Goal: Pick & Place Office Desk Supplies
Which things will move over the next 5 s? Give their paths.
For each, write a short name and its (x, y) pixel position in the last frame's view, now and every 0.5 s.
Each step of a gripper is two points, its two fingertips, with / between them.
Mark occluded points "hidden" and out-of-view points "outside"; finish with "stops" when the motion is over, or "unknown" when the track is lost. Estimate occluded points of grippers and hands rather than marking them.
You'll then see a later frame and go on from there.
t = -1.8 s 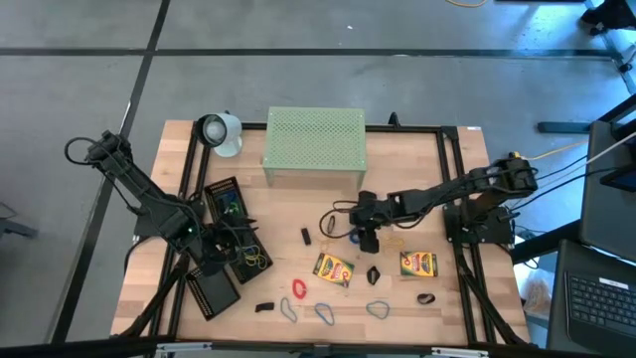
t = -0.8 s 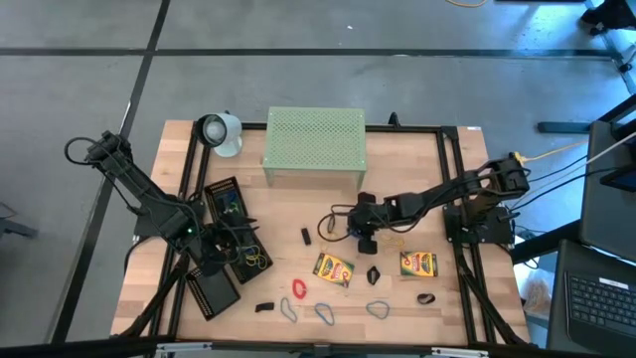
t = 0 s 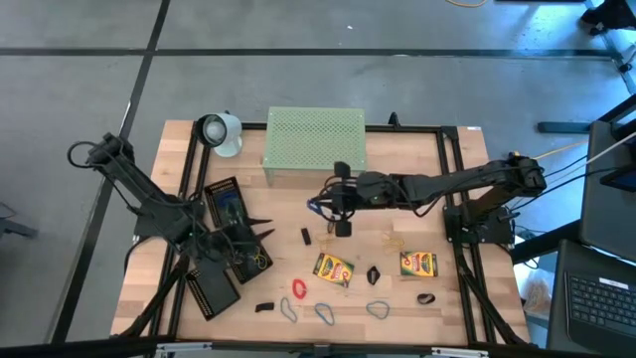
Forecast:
blue hair tie: (314, 207) (311, 224) (315, 239) (315, 240) (301, 234) (264, 217) (236, 203) hidden hidden hidden hidden
robot's left gripper: (273, 221)/(275, 229) (303, 210)/(306, 225) (319, 232)/(316, 247) (320, 233)/(319, 238) (316, 221)/(316, 223) (263, 191)/(263, 192) (227, 193)/(228, 194) (225, 195)/(228, 198) (224, 193)/(229, 199) (239, 196)/(244, 203) (251, 199)/(255, 207)
robot's right gripper: (312, 202)/(312, 201) (307, 220)/(306, 218) (312, 235)/(311, 234) (312, 237)/(312, 236) (320, 237)/(315, 224) (343, 215)/(345, 199) (343, 213)/(345, 200) (343, 213)/(345, 200) (343, 214)/(345, 201) (340, 222)/(342, 210) (334, 230)/(332, 219)

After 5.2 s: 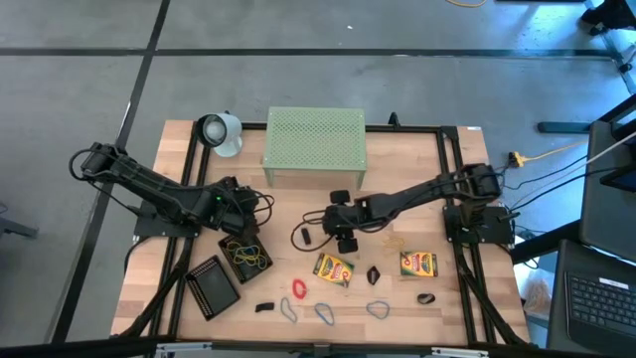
thin black rubber band: hidden hidden hidden hidden (322, 198) (318, 203) (314, 209) (310, 214) (311, 213) (312, 213) hidden
robot's left gripper: (251, 199)/(256, 207) (252, 200)/(257, 208) (252, 200)/(257, 208) (253, 200)/(257, 208) (277, 204)/(280, 214) (306, 210)/(306, 221) (311, 213)/(310, 224) (318, 206)/(320, 217) (319, 213)/(319, 214) (313, 208)/(313, 209) (271, 248)/(271, 248)
robot's right gripper: (332, 229)/(330, 218) (330, 228)/(328, 217) (329, 228)/(328, 221) (330, 222)/(330, 221) (328, 199)/(328, 199) (319, 205)/(319, 205) (314, 217)/(314, 216) (313, 217)/(313, 216) (313, 217)/(313, 215) (325, 221)/(324, 208) (337, 224)/(338, 210)

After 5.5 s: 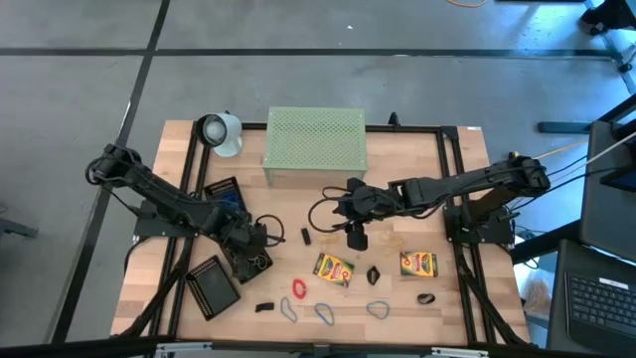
flat black hair tie: (306, 236) (306, 236) (306, 236) (306, 236) (306, 236) (307, 238) (307, 238) (292, 216) (286, 228) (286, 236) (288, 242)
robot's left gripper: (256, 252)/(256, 255) (256, 250)/(256, 256) (264, 245)/(264, 251) (267, 236)/(268, 243) (268, 236)/(268, 242) (267, 236)/(268, 242) (268, 233)/(269, 239) (270, 220)/(272, 226) (280, 231)/(282, 243) (294, 240)/(296, 254) (295, 243)/(295, 248)
robot's right gripper: (333, 226)/(334, 213) (327, 227)/(328, 214) (307, 231)/(311, 221) (304, 234)/(308, 224) (304, 233)/(306, 222) (306, 241)/(306, 230) (306, 234)/(306, 234) (293, 213)/(293, 212) (289, 223)/(289, 223) (292, 241)/(292, 240) (292, 244)/(292, 244)

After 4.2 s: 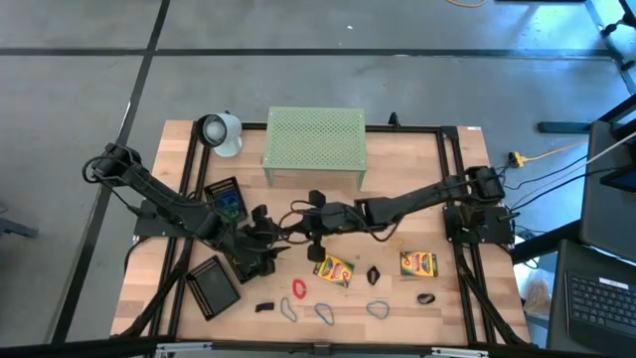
flat black hair tie: (284, 233) (287, 239) (289, 245) (290, 251) (287, 259) hidden hidden hidden hidden hidden hidden
robot's left gripper: (289, 233)/(291, 247) (294, 237)/(297, 249) (293, 248)/(294, 248) (291, 253)/(291, 254) (276, 267)/(276, 268) (241, 256)/(241, 256) (242, 252)/(243, 258) (243, 252)/(245, 258) stops
robot's right gripper: (290, 230)/(290, 229) (292, 243)/(292, 242) (292, 245)/(292, 244) (291, 257)/(291, 250) (313, 256)/(313, 239) (326, 259)/(327, 244) (338, 256)/(341, 243) (369, 265)/(373, 253) (368, 272)/(376, 262) (365, 277)/(374, 264) (367, 278)/(376, 266)

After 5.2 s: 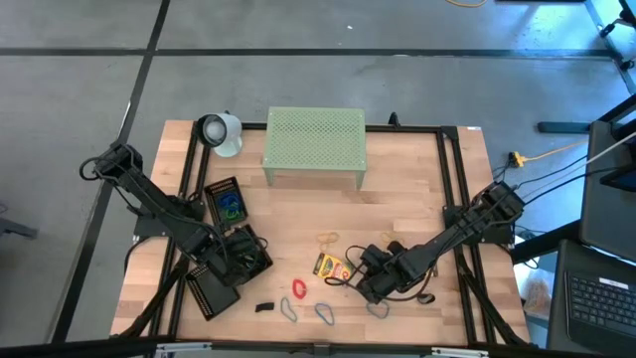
thick black hair tie loop: hidden hidden (337, 276) (321, 262) (317, 255) (318, 255) (318, 255) (319, 254) (320, 254) (307, 252) (287, 250)
robot's left gripper: (245, 254)/(248, 260) (254, 258)/(256, 265) (289, 259)/(288, 268) (301, 259)/(300, 269) (319, 252)/(318, 261) (322, 250)/(321, 258) (322, 249)/(321, 258) (322, 247)/(322, 257) (322, 256)/(322, 257) (317, 249)/(317, 249) (266, 249)/(266, 249)
robot's right gripper: (370, 276)/(376, 269) (371, 275)/(372, 274) (332, 276)/(332, 275) (315, 261)/(315, 260) (312, 256)/(312, 255) (312, 256)/(312, 255) (313, 256)/(313, 256) (313, 256)/(313, 255) (314, 258)/(314, 255) (319, 271)/(319, 253) (326, 274)/(325, 256)

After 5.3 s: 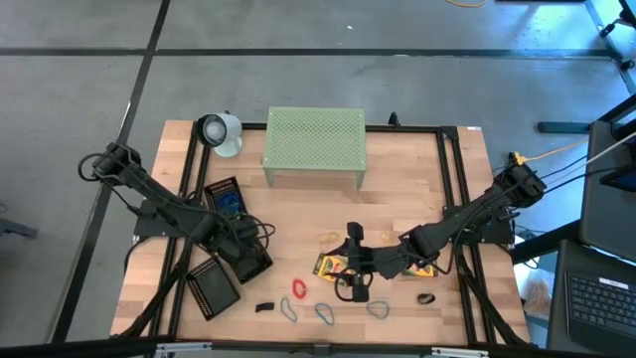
yellow rubber band: (394, 242) (394, 242) (394, 242) hidden hidden hidden hidden hidden (327, 246) (309, 246) (306, 246)
robot's left gripper: (249, 243)/(250, 245) (248, 242)/(251, 248) (246, 245)/(249, 251) (254, 245)/(257, 250) (269, 250)/(271, 256) (271, 251)/(273, 257) (271, 251)/(273, 257) (276, 241)/(277, 249) (295, 250)/(294, 261) (308, 246)/(306, 261) (309, 238)/(308, 254)
robot's right gripper: (326, 273)/(325, 256) (327, 272)/(326, 255) (327, 260)/(329, 244) (355, 246)/(362, 234) (378, 249)/(387, 238) (395, 249)/(401, 238) (392, 245)/(393, 241) (379, 244)/(380, 244) (333, 243)/(333, 242) (311, 244)/(311, 244) (309, 245)/(309, 244)

